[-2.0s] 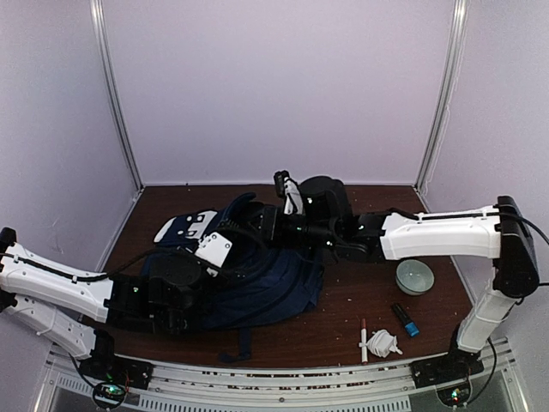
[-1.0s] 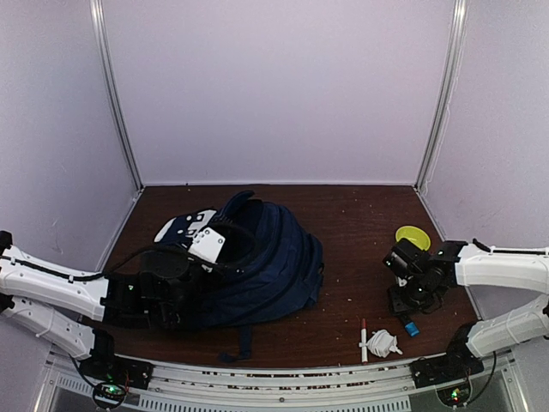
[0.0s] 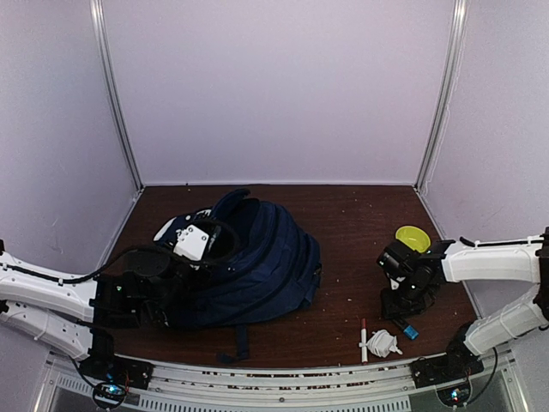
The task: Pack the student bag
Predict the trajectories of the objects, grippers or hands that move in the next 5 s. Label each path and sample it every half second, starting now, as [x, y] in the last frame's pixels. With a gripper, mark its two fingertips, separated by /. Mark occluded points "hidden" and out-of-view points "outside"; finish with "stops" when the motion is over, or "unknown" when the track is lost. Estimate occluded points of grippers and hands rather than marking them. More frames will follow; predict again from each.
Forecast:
black highlighter with blue cap: [403, 324] [402, 325] [398, 326] [381, 324] [381, 324] [381, 324] [367, 285] [289, 237] [223, 230] [207, 242] [206, 243]
right gripper: [386, 319]/[401, 318] [390, 321]/[402, 320] [393, 314]/[403, 313] [388, 285]/[399, 284] [371, 317]/[383, 315] [366, 326]/[380, 324] [361, 283]/[370, 281] [287, 230]/[292, 234] [235, 211]/[235, 221] [238, 206]/[237, 219] [330, 293]/[339, 294]

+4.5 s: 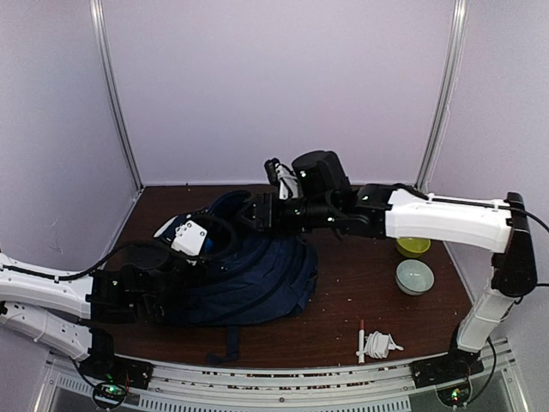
white marker with red cap: [361, 341] [361, 341] [361, 341] [358, 338] [345, 314] [332, 290] [337, 289] [345, 274] [270, 239] [226, 217] [223, 230]
right gripper: [238, 206]/[238, 219] [336, 300]/[347, 300] [354, 332]/[367, 331] [350, 330]/[357, 327] [339, 311]/[345, 309] [329, 293]/[335, 292] [333, 292]/[340, 291] [341, 277]/[347, 275] [268, 236]/[270, 239] [225, 212]/[226, 217] [228, 211]/[228, 224]

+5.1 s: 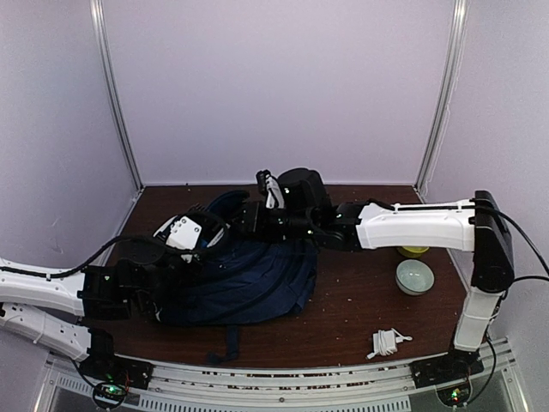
white charger with wrapped cable: [386, 342] [386, 342] [386, 342] [386, 342] [386, 342] [386, 342] [384, 344] [382, 345] [380, 345] [377, 346] [374, 346]
left gripper: [200, 259]/[202, 264] [203, 261]/[205, 265] [206, 262]/[207, 266] [207, 263]/[209, 267] [208, 263]/[209, 267] [201, 260]/[203, 265] [200, 259]/[202, 264] [204, 260]/[206, 264] [209, 260]/[211, 264] stops
right gripper: [228, 211]/[228, 226] [319, 271]/[326, 276] [377, 304]/[389, 303] [388, 293]/[398, 300] [396, 300]/[403, 312] [384, 324]/[395, 332] [373, 336]/[387, 342] [370, 339]/[384, 344] [366, 342]/[381, 347] [364, 342]/[377, 348] [363, 341]/[375, 346]

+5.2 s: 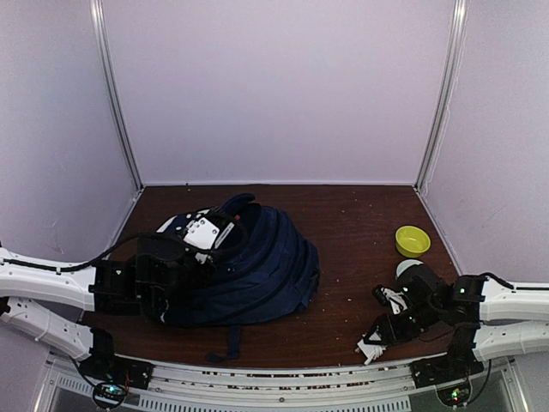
navy blue backpack: [236, 266] [236, 266] [236, 266] [237, 266] [237, 265] [237, 265] [237, 265] [237, 265] [245, 262] [255, 264] [255, 264]
white charger with wrapped cable: [372, 345] [360, 312] [288, 242] [235, 238] [232, 236] [231, 235] [226, 237] [226, 237] hidden hidden hidden
left gripper: [214, 261]/[216, 265] [216, 260]/[218, 264] [217, 260]/[218, 264] [215, 260]/[216, 264] [216, 260]/[218, 265] [218, 261]/[220, 265] [218, 261]/[220, 265] [221, 260]/[223, 265] [274, 252]/[269, 258] [309, 219]/[285, 250] [260, 265]/[236, 290]
right gripper: [363, 340]/[374, 345] [351, 304]/[362, 310] [281, 230]/[291, 238] [230, 225]/[238, 235] [231, 218]/[238, 230] [239, 206]/[245, 219] [230, 220]/[237, 230] [242, 211]/[248, 225] [323, 215]/[334, 229] [340, 240]/[350, 252] [297, 266]/[304, 278]

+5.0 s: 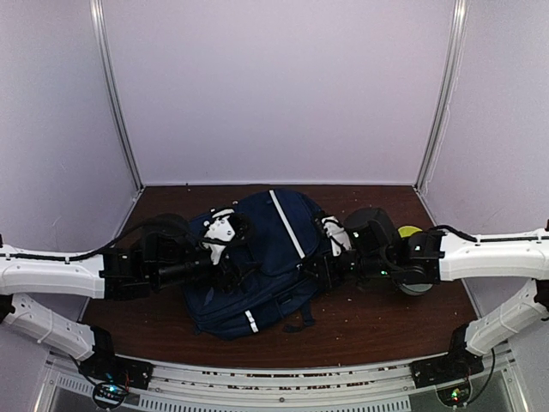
navy blue backpack: [255, 264] [255, 264] [254, 262] [255, 263] [255, 263] [255, 263] [254, 263] [253, 266] [254, 268] [249, 268] [244, 274]
left gripper: [260, 264]/[235, 289] [268, 275]/[245, 294] [273, 280]/[262, 292] [281, 290]/[276, 297] [284, 291]/[280, 296] [283, 290]/[279, 296] [277, 293]/[273, 298] [267, 304]/[261, 310] [215, 287]/[205, 310] [185, 263]/[179, 289] [214, 279]/[192, 303]
right gripper: [298, 265]/[305, 278] [294, 272]/[301, 281] [293, 270]/[298, 277] [296, 270]/[299, 275] [299, 269]/[301, 275] [302, 268]/[305, 273] [316, 257]/[318, 262] [316, 252]/[319, 257] [324, 256]/[327, 261] [306, 274]/[310, 278] [278, 296]/[282, 301]

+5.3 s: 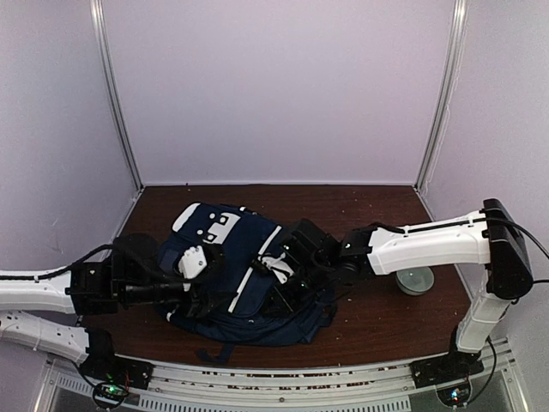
navy blue backpack: [241, 278] [241, 278] [241, 278] [243, 278] [245, 277] [245, 276] [245, 276] [241, 283] [235, 306] [242, 311] [251, 300]
left gripper: [237, 294]/[202, 317] [249, 310]/[222, 326] [253, 325]/[238, 334] [243, 329]/[235, 336] [233, 329]/[228, 334] [209, 315]/[200, 329] [183, 297]/[172, 320] [169, 288]/[165, 310] [177, 279]/[172, 307] [222, 255]/[215, 267] [249, 216]/[237, 238]
right gripper: [262, 309]/[266, 313] [261, 306]/[265, 310] [260, 303]/[264, 308] [275, 279]/[278, 284] [293, 248]/[297, 253] [299, 240]/[303, 244] [298, 247]/[302, 251] [295, 266]/[299, 271] [287, 313]/[290, 317] [287, 328]/[290, 333] [273, 324]/[276, 328]

